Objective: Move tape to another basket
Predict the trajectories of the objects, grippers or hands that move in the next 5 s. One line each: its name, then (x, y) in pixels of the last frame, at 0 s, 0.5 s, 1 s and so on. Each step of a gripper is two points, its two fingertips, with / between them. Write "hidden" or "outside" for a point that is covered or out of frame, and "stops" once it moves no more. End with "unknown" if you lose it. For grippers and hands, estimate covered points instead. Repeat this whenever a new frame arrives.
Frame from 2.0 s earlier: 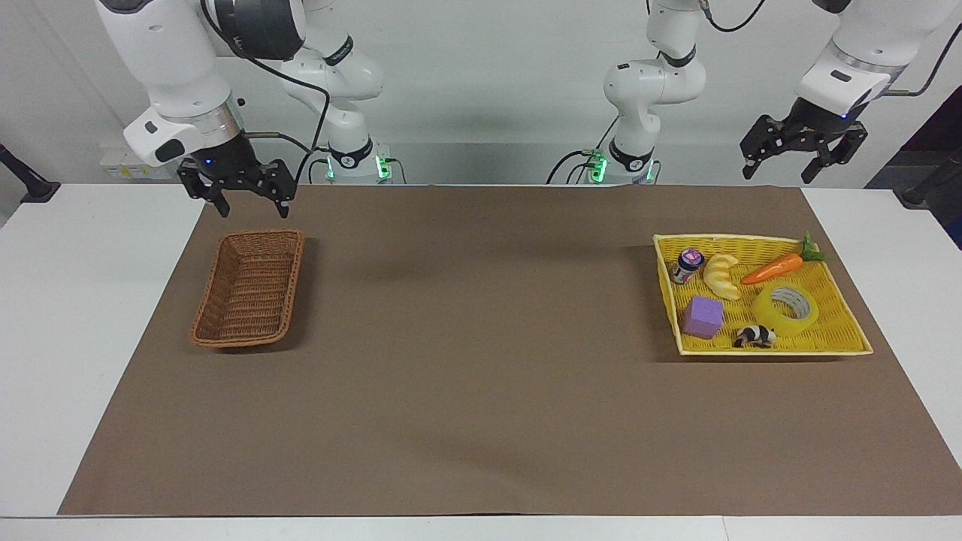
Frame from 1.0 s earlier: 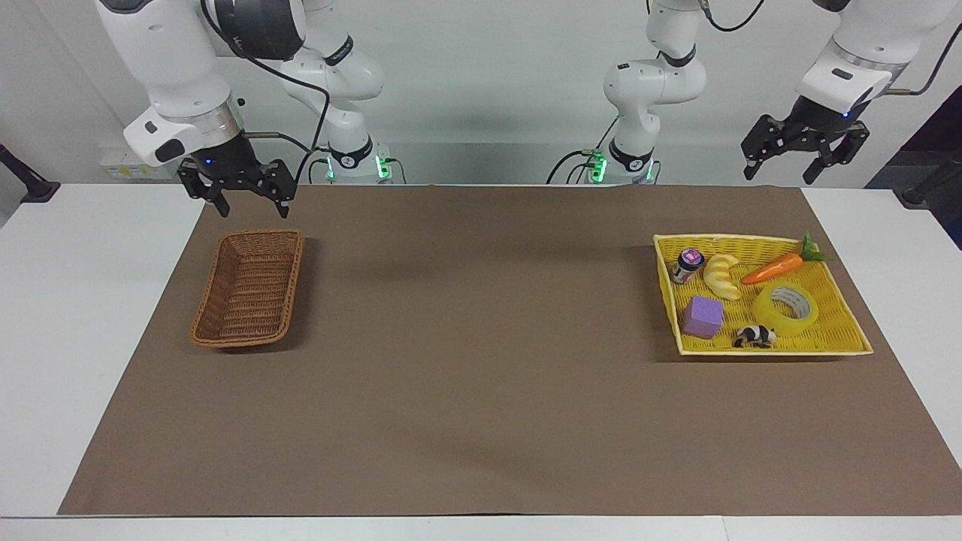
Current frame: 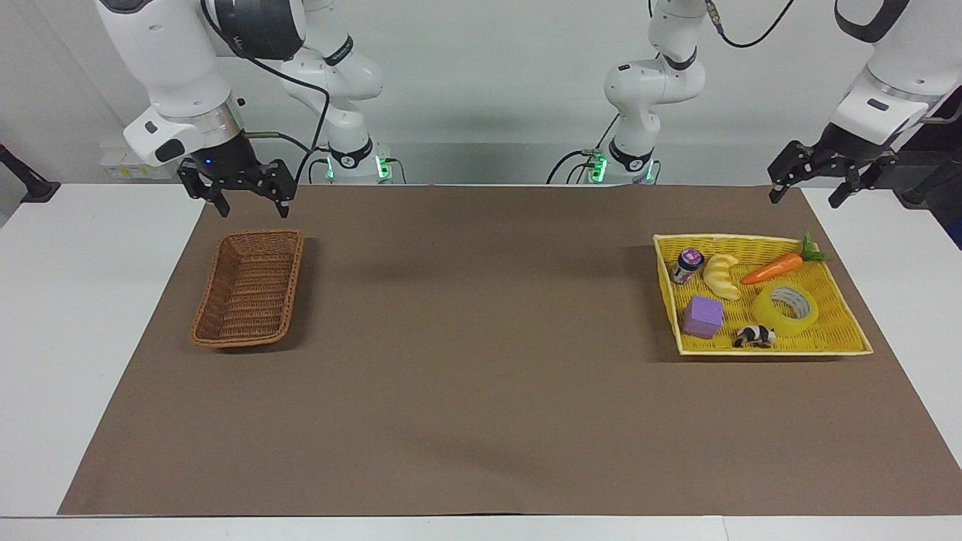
yellow tape roll: (786, 308) (786, 308) (786, 308) (786, 308) (786, 308) (786, 308) (786, 308) (790, 293) (752, 271) (678, 261) (601, 255)
robot's left gripper: (777, 200)/(832, 204) (814, 241)/(868, 247) (831, 269)/(882, 278) (814, 288)/(859, 297) (801, 294)/(843, 304) (792, 294)/(833, 304) (793, 304)/(820, 310) (808, 302)/(818, 305) (778, 272)/(788, 275) (695, 268)/(704, 272) (618, 261)/(627, 263)
robot's right gripper: (228, 212)/(283, 214) (228, 212)/(283, 214) (224, 212)/(278, 214) (232, 206)/(287, 207) (226, 204)/(280, 205) (233, 204)/(287, 205) (241, 201)/(294, 201) (250, 200)/(303, 199) (299, 207)/(345, 197) (353, 230)/(390, 216) (395, 245)/(426, 232)

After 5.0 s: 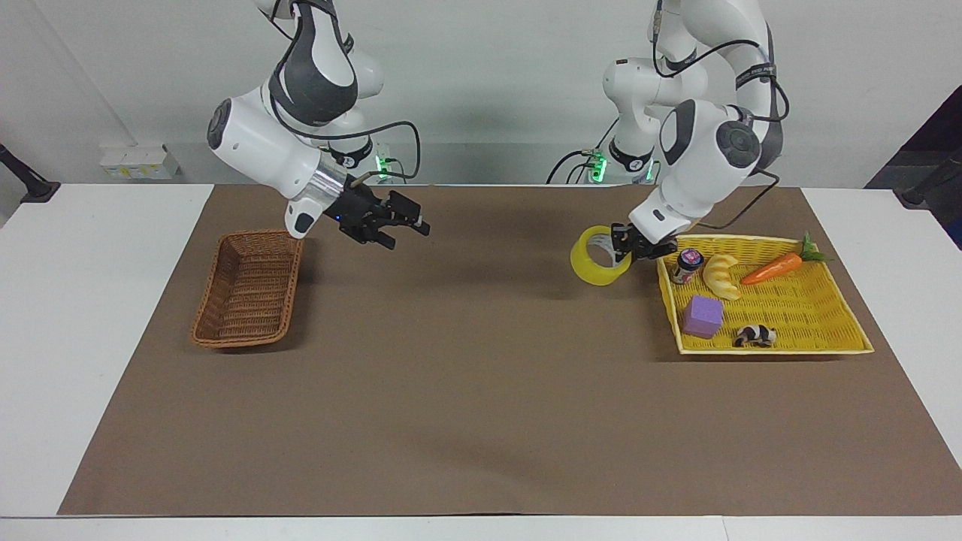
yellow tape roll: (601, 255) (546, 260) (509, 260) (481, 256) (468, 250) (466, 249) (463, 251) (455, 254) (406, 253) (354, 251) (294, 258)
robot's left gripper: (619, 261)/(628, 263) (562, 263)/(571, 264) (525, 261)/(534, 262) (497, 256)/(505, 256) (483, 248)/(492, 249) (481, 250)/(490, 251) (483, 244)/(508, 246) (558, 237)/(597, 237) (666, 247)/(714, 255) (738, 198)/(795, 207) (742, 184)/(800, 193)
robot's right gripper: (394, 245)/(426, 232) (414, 247)/(446, 234) (431, 248)/(463, 233) (447, 251)/(480, 236) (445, 263)/(471, 251) (459, 263)/(462, 261) (462, 262)/(462, 262) (450, 266)/(450, 266) (398, 264)/(398, 264) (344, 260)/(344, 260) (275, 262)/(275, 262)

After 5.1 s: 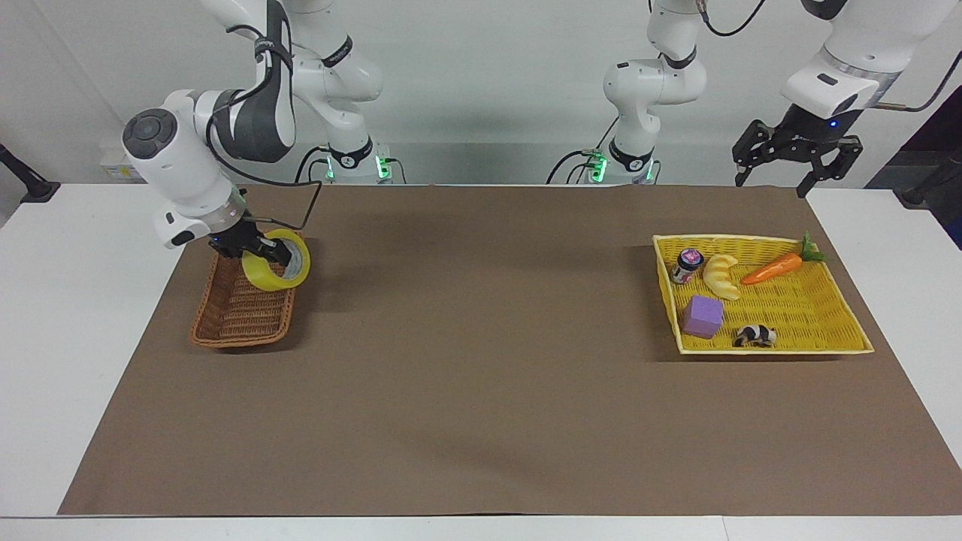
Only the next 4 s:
yellow tape roll: (277, 260) (254, 269) (251, 275) (240, 277) stops
robot's right gripper: (265, 265)/(265, 265) (243, 272)/(243, 272) (230, 273)/(252, 275) (199, 269)/(243, 273) (189, 273)/(240, 275) (197, 238)/(254, 238) (209, 202)/(266, 202) (211, 198)/(268, 197) (207, 194)/(264, 193)

